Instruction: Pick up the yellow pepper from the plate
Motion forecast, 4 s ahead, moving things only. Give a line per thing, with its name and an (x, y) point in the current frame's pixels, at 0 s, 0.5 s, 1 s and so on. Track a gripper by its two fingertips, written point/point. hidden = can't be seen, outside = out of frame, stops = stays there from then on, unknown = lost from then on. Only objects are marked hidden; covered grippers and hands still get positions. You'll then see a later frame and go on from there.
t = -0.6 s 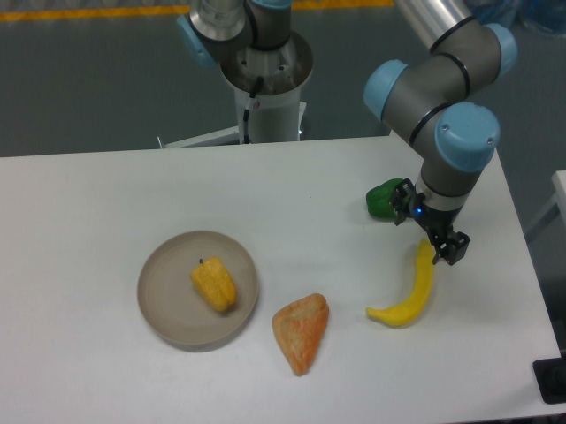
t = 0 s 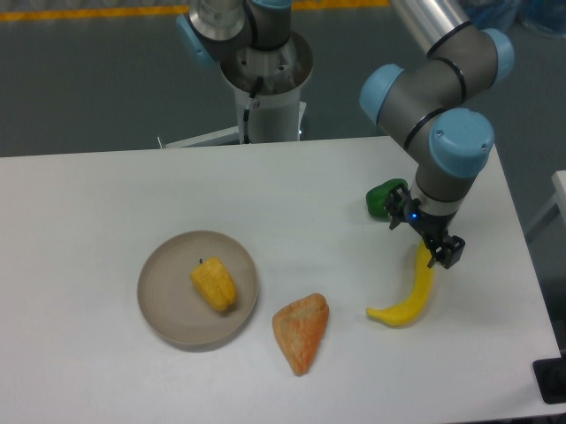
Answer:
yellow bell pepper: (214, 284) (214, 284) (214, 284) (214, 284) (214, 284) (214, 284) (220, 288) (276, 280) (357, 261)
gripper: (434, 261)/(398, 227) (389, 267)/(346, 241) (309, 266)/(263, 252) (253, 268)/(205, 263) (241, 274)/(193, 273) (235, 276)/(188, 275) (226, 280)/(207, 279) (268, 279)/(253, 277) (370, 256)/(356, 251)

